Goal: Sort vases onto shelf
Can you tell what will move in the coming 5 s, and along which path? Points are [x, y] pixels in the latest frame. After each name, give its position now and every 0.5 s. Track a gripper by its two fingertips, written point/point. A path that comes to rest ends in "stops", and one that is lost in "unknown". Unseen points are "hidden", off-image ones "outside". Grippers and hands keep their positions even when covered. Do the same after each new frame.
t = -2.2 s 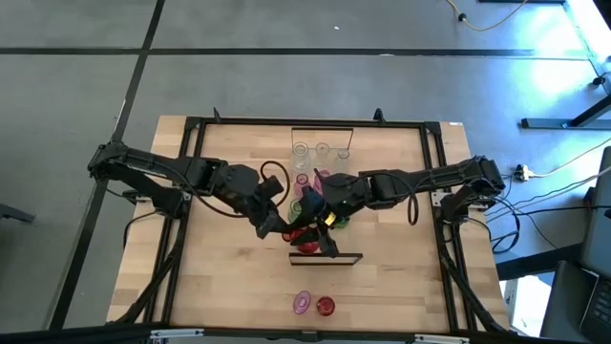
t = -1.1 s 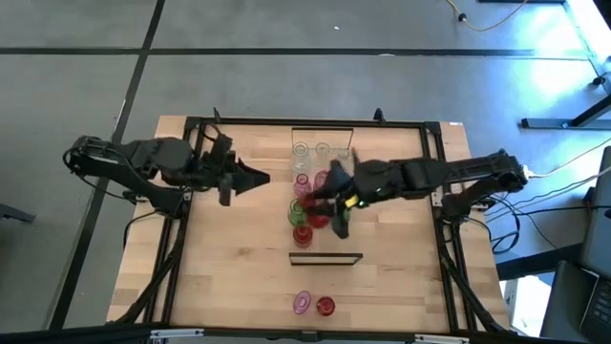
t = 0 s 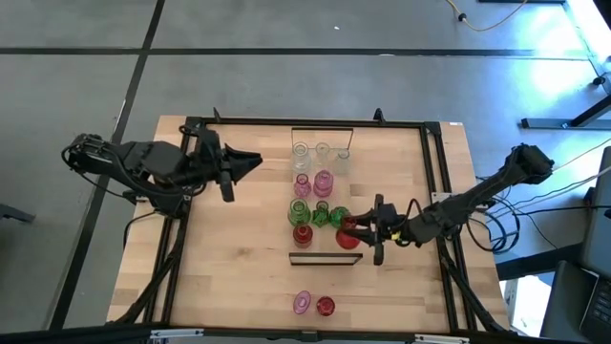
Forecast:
round red glass vase: [348, 234] [352, 235] [348, 243] [345, 247] [343, 247] [340, 246] [339, 245] stops
robot's left gripper: [261, 155]/[262, 159] [269, 159]/[271, 163] [273, 154]/[275, 158] [272, 153]/[274, 156] [272, 153]/[274, 156] [272, 154]/[275, 157] [272, 154]/[275, 157] [275, 157]/[278, 160] stops
robot's right gripper: [344, 228]/[345, 222] [348, 230]/[348, 224] [343, 240]/[344, 234] [338, 247]/[338, 239] [338, 248]/[338, 235] [338, 249]/[338, 236] [338, 249]/[338, 236] [338, 251]/[339, 232] [339, 253]/[339, 235] [339, 249]/[341, 231] [349, 248]/[350, 231]

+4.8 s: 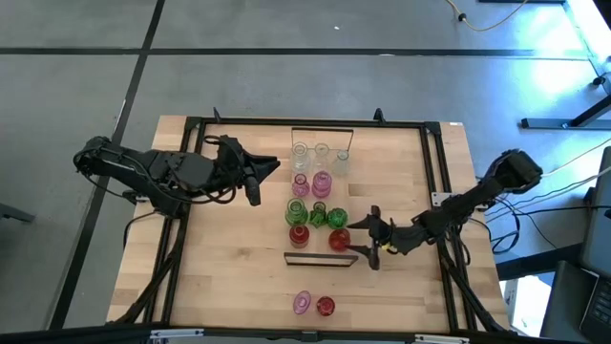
round red glass vase: [339, 240] [339, 240] [339, 240] [339, 240] [336, 241] [333, 242] [332, 243] [327, 244] [325, 245] stops
robot's right gripper: [345, 246]/[347, 228] [354, 249]/[355, 233] [358, 240]/[358, 239] [356, 237]/[356, 237] [350, 241]/[350, 241] [347, 246]/[347, 246] [344, 245]/[344, 245] [343, 240]/[343, 240] [343, 243]/[343, 243] [342, 248]/[342, 248] [337, 251]/[337, 251]

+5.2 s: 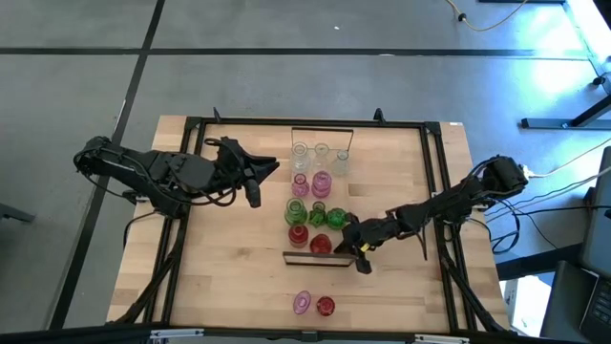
robot's left gripper: [276, 159]/[279, 163] [276, 159]/[279, 163] [276, 162]/[279, 166] [258, 226]/[259, 228] [262, 255]/[262, 255] [283, 257]/[283, 257] [287, 259]/[287, 259] [272, 258]/[272, 258] [271, 303]/[271, 303] [264, 324]/[264, 324] [259, 329]/[259, 329]
robot's right gripper: [333, 252]/[333, 252] [334, 242]/[334, 242] [346, 239]/[346, 239] [379, 224]/[379, 224] [402, 186]/[402, 186] [405, 184]/[405, 184] [406, 185]/[406, 185] [406, 214]/[406, 214] [407, 290]/[407, 289] [364, 324]/[358, 307] [334, 327]/[332, 305]

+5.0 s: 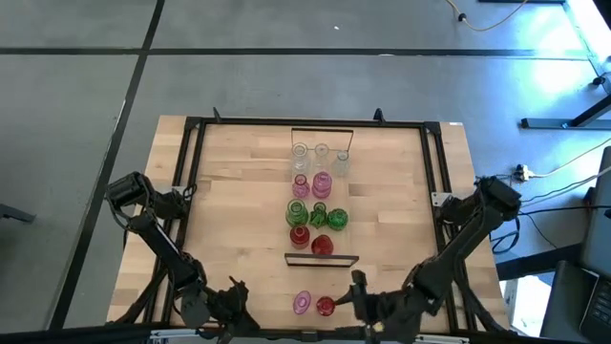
slim red glass vase: [326, 306] [326, 306] [326, 306] [325, 305] [326, 305] [366, 280] [384, 254] [370, 235] [355, 234] [349, 239] [342, 244]
robot's left gripper: [259, 329]/[259, 329] [262, 326]/[262, 326] [262, 325]/[262, 325] [262, 325]/[262, 325] [262, 324]/[262, 324] [263, 321]/[263, 321] [267, 316]/[267, 316] stops
robot's right gripper: [334, 327]/[332, 305] [324, 318]/[324, 298] [324, 319]/[324, 298] [324, 311]/[325, 301] [325, 310]/[326, 303] [361, 301]/[363, 295] [378, 255]/[382, 250] [380, 230]/[383, 226] [355, 231]/[358, 226] [350, 237]/[353, 232] [341, 242]/[343, 237]

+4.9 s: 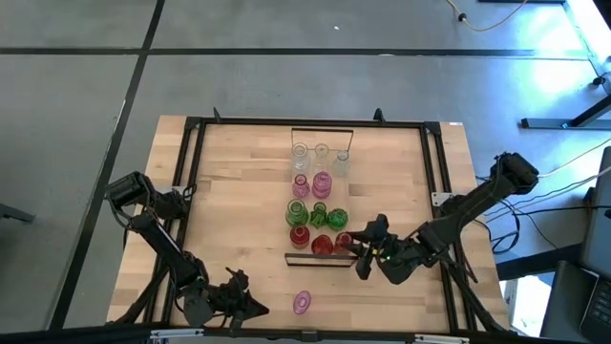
robot's left gripper: [269, 312]/[269, 312] [268, 313]/[268, 313] [268, 313]/[268, 313] [268, 313]/[268, 313] [268, 313]/[268, 313] [269, 312]/[269, 312] [272, 308]/[272, 308] [287, 297]/[287, 297] [290, 302]/[290, 302] [283, 296]/[283, 296] [288, 305]/[288, 305]
robot's right gripper: [343, 241]/[346, 236] [339, 242]/[342, 236] [339, 244]/[344, 235] [338, 246]/[344, 234] [339, 245]/[344, 234] [338, 243]/[344, 232] [350, 232]/[354, 221] [361, 258]/[357, 246] [370, 304]/[363, 292] [336, 327]/[333, 316] [327, 314]/[329, 304]

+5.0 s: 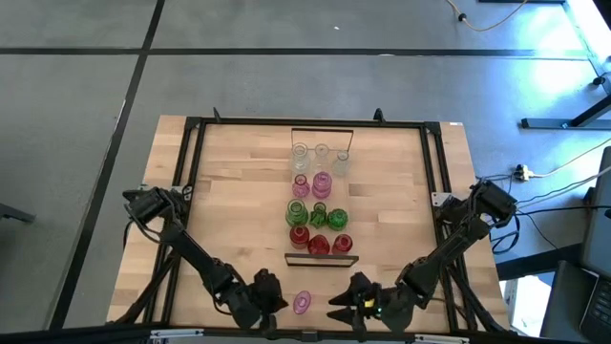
oval pink glass vase: [302, 302] [329, 306] [333, 309] [337, 306] [340, 304] [342, 303] [342, 303] hidden hidden hidden hidden
robot's left gripper: [288, 305]/[288, 305] [320, 310]/[320, 310] [326, 314]/[326, 314] [335, 308]/[335, 308] [327, 316]/[327, 316] [303, 296]/[303, 296] [255, 256]/[255, 256] [249, 254]/[249, 254] [249, 255]/[249, 255] [249, 254]/[249, 254] [252, 258]/[252, 258]
robot's right gripper: [327, 314]/[329, 304] [341, 319]/[344, 309] [341, 328]/[344, 318] [346, 320]/[352, 308] [347, 341]/[353, 330] [350, 294]/[354, 290] [345, 297]/[350, 294] [348, 306]/[352, 304] [346, 311]/[349, 310] [347, 312]/[350, 311] [339, 319]/[342, 317]

